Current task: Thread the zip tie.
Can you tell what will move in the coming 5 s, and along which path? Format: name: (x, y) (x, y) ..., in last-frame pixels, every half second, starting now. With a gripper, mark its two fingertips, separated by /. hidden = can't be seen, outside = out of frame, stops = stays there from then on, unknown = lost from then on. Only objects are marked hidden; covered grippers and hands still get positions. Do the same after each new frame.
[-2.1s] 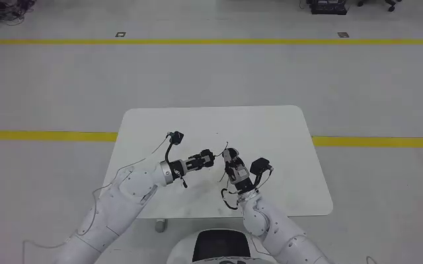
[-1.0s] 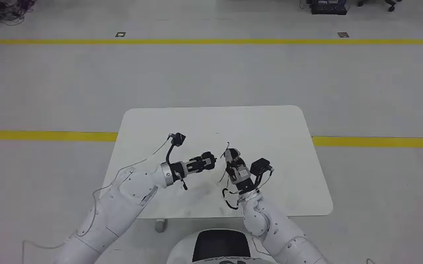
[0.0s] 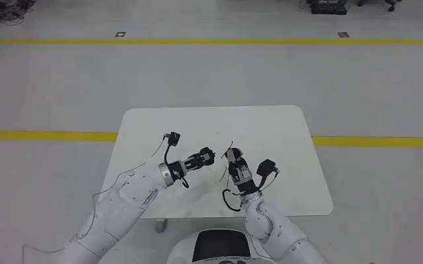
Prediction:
black zip tie: (227, 150) (228, 150) (228, 151) (229, 151) (230, 149) (232, 146) (230, 142) (228, 143) (225, 141) stops
robot's right gripper: (228, 148)/(228, 148) (229, 149)/(230, 149) (229, 150)/(230, 149) (229, 149)/(230, 149) (233, 147)/(233, 147) (233, 145)/(233, 145) (232, 140)/(232, 140) (229, 141)/(229, 141) (225, 140)/(226, 140) stops

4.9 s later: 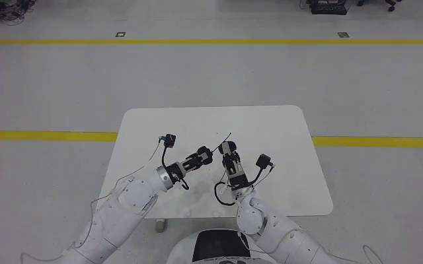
black zip tie: (222, 143) (222, 143) (221, 144) (221, 146) (219, 147) (217, 148) (215, 150) (215, 150) (213, 154) (214, 157) (216, 161)
black zip tie: (206, 155) (206, 155) (206, 155) (206, 155) (206, 155) (206, 155) (206, 155) (206, 156) (205, 159) (207, 163) (209, 167)
robot's left gripper: (210, 152)/(210, 152) (210, 152)/(210, 152) (210, 152)/(210, 152) (210, 152)/(210, 152) (210, 152)/(210, 152) (210, 152)/(210, 152) (210, 152)/(210, 152) (210, 152)/(210, 152) (211, 156)/(211, 156) (210, 158)/(210, 158) (214, 168)/(214, 167)
robot's right gripper: (224, 141)/(224, 141) (223, 141)/(223, 141) (222, 142)/(222, 142) (224, 144)/(224, 144) (220, 145)/(220, 145) (217, 147)/(218, 147) (219, 148)/(226, 147) (222, 155)/(233, 154) (228, 151)/(231, 159) (227, 156)/(226, 166) (242, 155)/(228, 172)

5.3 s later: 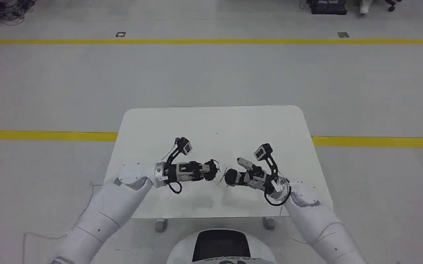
robot's right gripper: (240, 158)/(225, 176) (240, 157)/(222, 177) (241, 156)/(221, 176) (233, 161)/(221, 174) (228, 165)/(222, 171) (227, 168)/(225, 170) stops

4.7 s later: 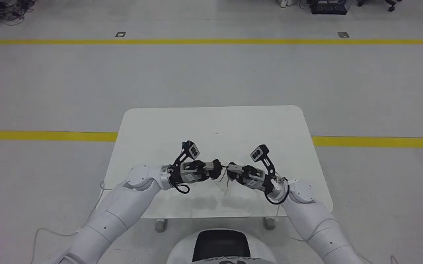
robot's right gripper: (226, 167)/(226, 167) (226, 167)/(226, 167) (225, 168)/(225, 168) (225, 168)/(224, 169) (223, 169)/(223, 169) (223, 169)/(222, 169) (222, 170)/(222, 170) (221, 171)/(221, 171) (220, 172)/(219, 172) (219, 171)/(219, 171) (221, 164)/(218, 176)

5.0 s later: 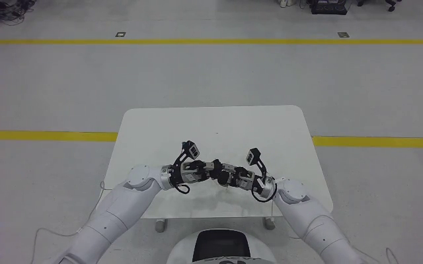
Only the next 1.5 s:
black zip tie: (221, 166) (217, 158) (211, 152) (205, 153)
black zip tie: (215, 168) (211, 160) (205, 154) (199, 153)
robot's left gripper: (222, 166)/(222, 166) (216, 157)/(216, 157) (209, 152)/(209, 152) (203, 151)/(203, 151)
robot's right gripper: (221, 164)/(218, 176) (241, 156)/(233, 172) (247, 151)/(237, 167) (257, 147)/(243, 162)

